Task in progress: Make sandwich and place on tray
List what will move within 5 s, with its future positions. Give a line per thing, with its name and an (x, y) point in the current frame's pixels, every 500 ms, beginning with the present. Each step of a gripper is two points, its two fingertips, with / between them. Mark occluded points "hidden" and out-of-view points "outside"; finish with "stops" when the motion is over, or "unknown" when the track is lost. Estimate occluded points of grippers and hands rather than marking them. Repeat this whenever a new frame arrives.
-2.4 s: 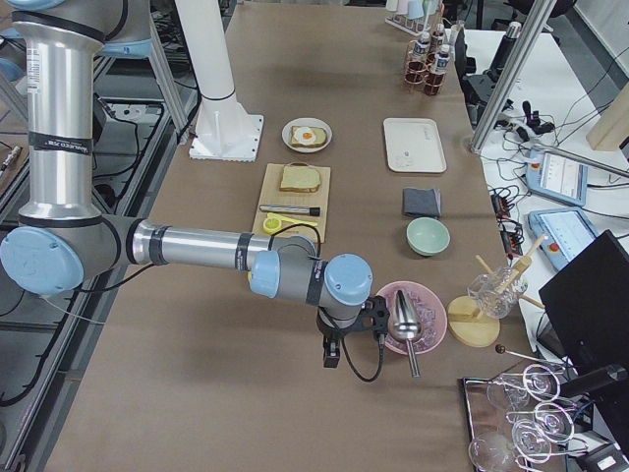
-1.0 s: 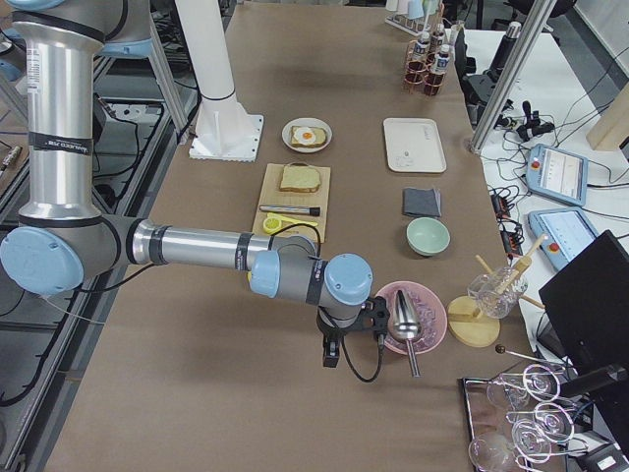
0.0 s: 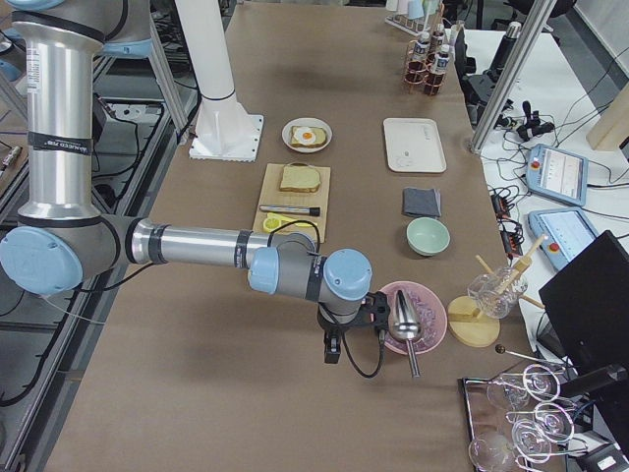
robot's left gripper: outside outside outside (379, 12)/(370, 17) (368, 39)/(362, 44) (352, 67)/(348, 72) (344, 81)/(339, 87) stops
robot's right gripper: (330, 318)/(329, 354) (343, 290)/(347, 325) (356, 275)/(369, 308) (358, 256)/(371, 284) (356, 218)/(363, 244) (338, 185)/(340, 209) (321, 175)/(318, 196) (305, 173)/(300, 192) (297, 174)/(293, 193) (295, 176)/(292, 194) (293, 179)/(290, 195)

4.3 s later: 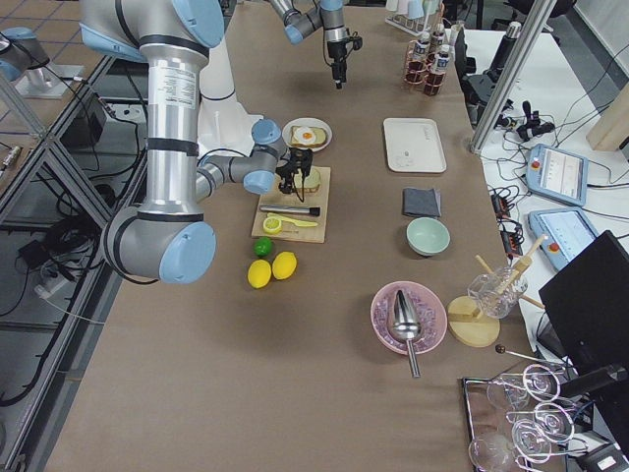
plain bread slice: (300, 179) (300, 179) (300, 179) (300, 179) (300, 179) (307, 166) (315, 151) (319, 135) (311, 125) (308, 128) (307, 130)
robot's right gripper: (296, 175)/(293, 192) (294, 178)/(291, 195) (292, 179)/(289, 195) (290, 181)/(287, 194) (288, 181)/(286, 191) (294, 177)/(294, 179) (303, 157)/(302, 159) (308, 131)/(308, 133) (300, 127)/(300, 128) (296, 131)/(296, 132) (296, 131)/(296, 132)

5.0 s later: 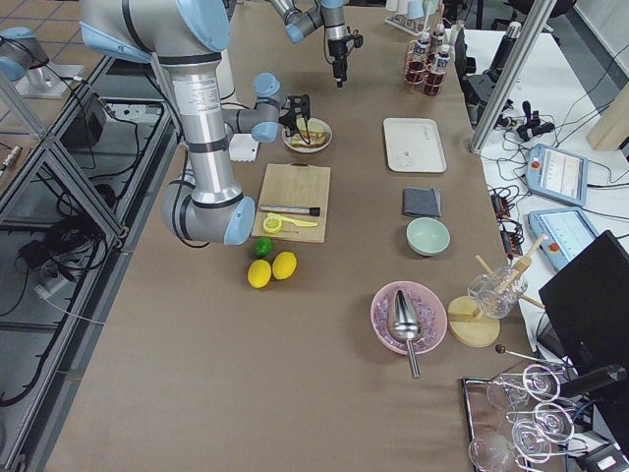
robot's left gripper: (344, 83)/(340, 88) (344, 83)/(340, 89) (343, 84)/(339, 89) (339, 87)/(336, 93) (337, 89)/(334, 94) (329, 97)/(325, 103) (319, 106)/(315, 112) (309, 114)/(306, 118) (307, 120)/(305, 123) (307, 122)/(306, 124) (311, 122)/(311, 122)
robot's right gripper: (296, 131)/(296, 132) (300, 127)/(300, 136) (323, 132)/(323, 152) (357, 165)/(361, 185) (366, 236)/(376, 260) (335, 305)/(344, 339) (334, 313)/(340, 349) (333, 316)/(339, 353) stops

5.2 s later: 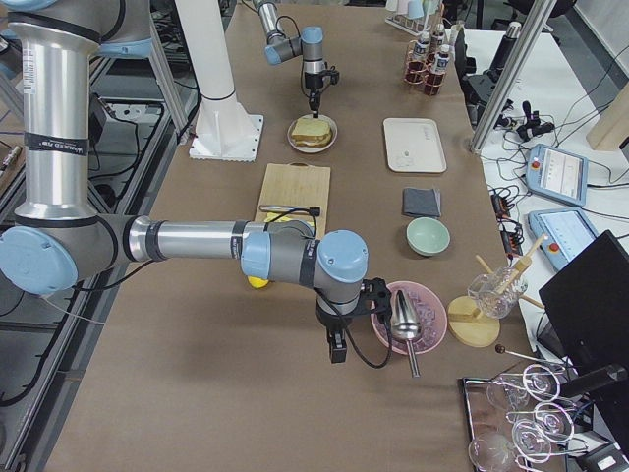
plain bread slice: (311, 129) (345, 125) (380, 121) (406, 122) (416, 132) (417, 136) stops
round white plate: (313, 134) (347, 130) (381, 126) (407, 126) (417, 136) (418, 140) stops
bread slice with fried egg: (313, 135) (347, 131) (381, 127) (407, 128) (417, 138) (418, 142) stops
robot's left gripper: (315, 120)/(315, 120) (340, 114)/(339, 114) (382, 108)/(381, 108) (407, 109)/(407, 109) (415, 119)/(415, 119) (414, 120)/(414, 124) (403, 103)/(401, 112) (373, 77)/(370, 84) (352, 43)/(347, 52) (348, 9)/(340, 15) outside
robot's right gripper: (330, 318)/(335, 355) (329, 320)/(334, 357) (329, 319)/(334, 357) (329, 319)/(334, 356) (329, 319)/(334, 356) (326, 320)/(331, 358) (326, 321)/(331, 358) (326, 320)/(331, 357) (323, 323)/(327, 360) stops

